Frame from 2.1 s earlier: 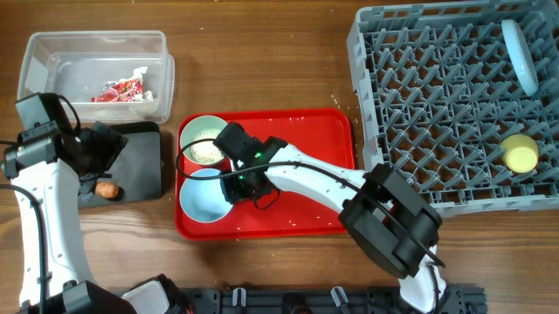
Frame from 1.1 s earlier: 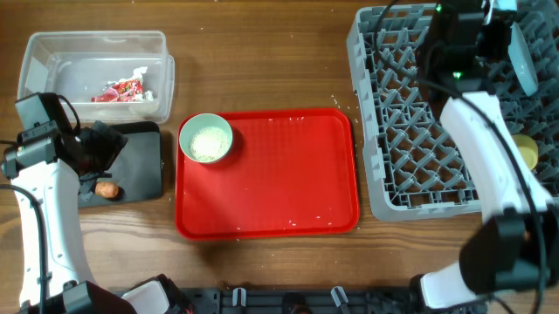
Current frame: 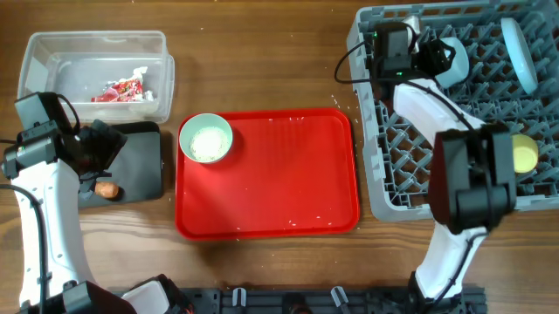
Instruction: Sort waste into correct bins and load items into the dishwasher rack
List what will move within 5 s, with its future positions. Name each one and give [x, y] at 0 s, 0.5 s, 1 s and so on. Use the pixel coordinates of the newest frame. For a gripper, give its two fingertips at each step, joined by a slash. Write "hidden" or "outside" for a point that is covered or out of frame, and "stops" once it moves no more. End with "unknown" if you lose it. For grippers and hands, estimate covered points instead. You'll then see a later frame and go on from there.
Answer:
mint green bowl: [206, 139] [206, 139] [206, 139] [205, 143] [205, 148] [178, 150] [148, 148] [128, 144] [117, 140] [111, 138] [135, 137]
white rice: [208, 145] [208, 145] [208, 145] [207, 150] [206, 155] [179, 156] [144, 155] [122, 160] [111, 167] stops
robot's left gripper: [93, 177]/[118, 141] [148, 139]/[178, 116] [218, 132]/[247, 125] [234, 133]/[234, 133] [228, 138]/[228, 138] [207, 138]/[207, 138] [145, 126]/[145, 126] [115, 129]/[115, 129] [106, 126]/[106, 126] [92, 125]/[92, 125] [91, 126]/[91, 126]
robot's right gripper: [431, 62]/[454, 51] [365, 104]/[399, 95] [354, 116]/[385, 108] [354, 116]/[385, 108] [354, 116]/[385, 109] [354, 116]/[384, 109] [354, 119]/[384, 112] [355, 122]/[385, 115] [355, 124]/[385, 117] [358, 127]/[388, 121] [358, 128]/[388, 121]

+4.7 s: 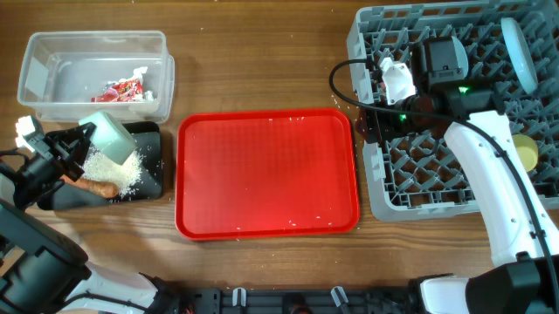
mint green bowl: [108, 137] [152, 136] [196, 136] [238, 137] [268, 143] [268, 143] [275, 140] [391, 107] [489, 79] [472, 87] [462, 91]
robot's left gripper: [91, 126]/[91, 126] [91, 126]/[91, 126] [111, 124]/[111, 124] [249, 127]/[249, 127] [275, 143]/[294, 145] [166, 139]/[199, 123] stops
robot's right gripper: [358, 128]/[388, 121] [358, 129]/[389, 122] [359, 129]/[389, 123] [359, 130]/[389, 124] [349, 123]/[389, 115] [285, 125]/[315, 120] [296, 144]/[297, 144] [437, 64]/[437, 64] [496, 96]/[496, 96] [470, 97]/[470, 97] [478, 98]/[478, 98]

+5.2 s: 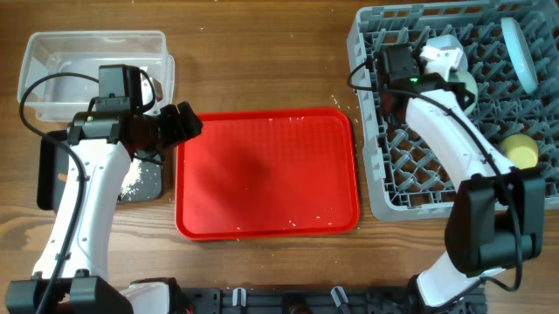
mint green bowl: [459, 92] hidden hidden [405, 113] stops
robot's left gripper: [166, 140]/[199, 123] [166, 139]/[199, 123] [164, 140]/[202, 122] [171, 175]/[215, 167] [149, 181]/[198, 177] [146, 184]/[196, 180] [147, 184]/[196, 180] [147, 184]/[196, 181] [147, 184]/[196, 180] [143, 186]/[192, 182] [142, 159]/[188, 159]
robot's right gripper: [471, 99]/[472, 99] [419, 116]/[442, 112] [403, 99]/[453, 106] [385, 129]/[428, 137] [406, 172]/[455, 175] [407, 174]/[456, 178] [407, 158]/[457, 156] [396, 162]/[444, 159] stops

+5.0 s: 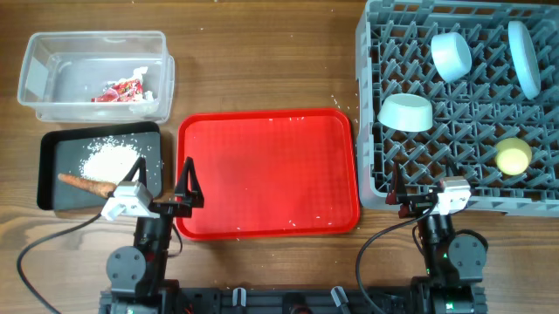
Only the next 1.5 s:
robot's left gripper: [142, 159]/[188, 159] [152, 166]/[196, 167] stops

